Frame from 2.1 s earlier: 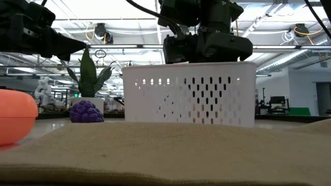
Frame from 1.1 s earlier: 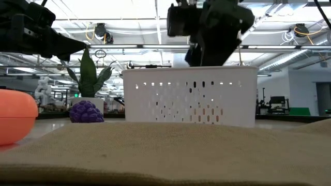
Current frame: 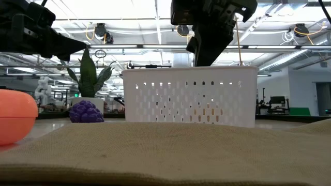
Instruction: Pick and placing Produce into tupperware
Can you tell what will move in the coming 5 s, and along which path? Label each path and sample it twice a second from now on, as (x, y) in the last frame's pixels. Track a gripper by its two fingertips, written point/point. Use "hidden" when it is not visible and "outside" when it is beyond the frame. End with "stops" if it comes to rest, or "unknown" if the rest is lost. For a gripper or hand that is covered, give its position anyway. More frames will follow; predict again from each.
robot's right gripper: (200, 70)/(200, 70) (204, 35)/(204, 35) outside outside outside outside outside (267, 11)/(267, 11) (267, 17)/(267, 17) (267, 22)/(267, 22) (269, 21)/(269, 21)

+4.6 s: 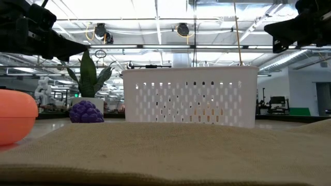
robot's left gripper: (87, 49)/(86, 48) (87, 50)/(86, 50) (87, 45)/(86, 45) (85, 22)/(84, 21) (102, 6)/(101, 5) outside (112, 5)/(111, 3) (108, 29)/(106, 28) (99, 54)/(98, 53) (100, 57)/(92, 54) (109, 64)/(85, 58)

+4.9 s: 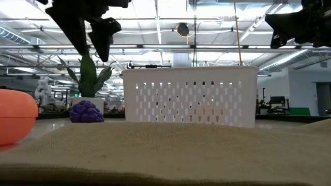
purple grape bunch: (86, 113) (86, 113) (86, 113) (86, 113) (86, 113) (86, 113) (86, 113) (87, 110) (104, 84) (105, 58) (109, 34)
robot's left gripper: (106, 61)/(85, 55) (111, 89)/(81, 88) (103, 106)/(72, 102) (99, 120)/(70, 120) (100, 123)/(71, 126) (97, 123)/(76, 125) (94, 123)/(78, 125) (93, 118)/(79, 119) (110, 92)/(97, 93) (110, 63)/(97, 63) (114, 44)/(103, 40)

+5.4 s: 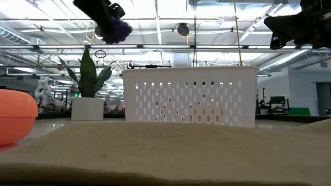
purple grape bunch: (115, 31) (132, 41) (162, 35) (181, 45) (183, 61) (173, 87) (172, 88) (173, 90) (173, 93) (172, 97) (168, 104)
robot's left gripper: (123, 40)/(115, 35) (140, 49)/(132, 43) (169, 45)/(163, 38) (184, 64)/(179, 60) (188, 63)/(184, 57) (182, 87)/(174, 86) (182, 88)/(169, 89) (182, 88)/(170, 87) (181, 95)/(170, 95) (181, 98)/(171, 98) (173, 101)/(163, 103)

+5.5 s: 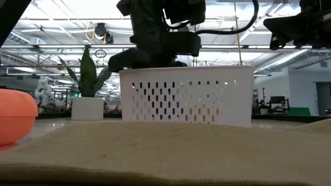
robot's left gripper: (172, 111)/(161, 115) (172, 113)/(159, 116) (176, 109)/(159, 113) (190, 69)/(180, 68) (164, 69)/(163, 68) (169, 34)/(169, 34) outside (152, 2)/(152, 2) (127, 7)/(127, 7) (102, 21)/(102, 21) (90, 40)/(90, 40)

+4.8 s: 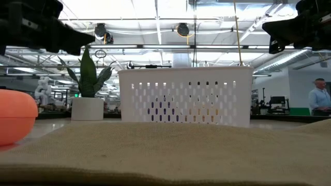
robot's left gripper: (94, 36)/(94, 36) (85, 39)/(85, 39) (83, 38)/(83, 38) (71, 31)/(71, 31) (59, 28)/(59, 28) (49, 11)/(49, 11) (41, 4)/(40, 4) (37, 16)/(31, 13) (42, 40)/outside (44, 57)/outside (45, 77)/outside

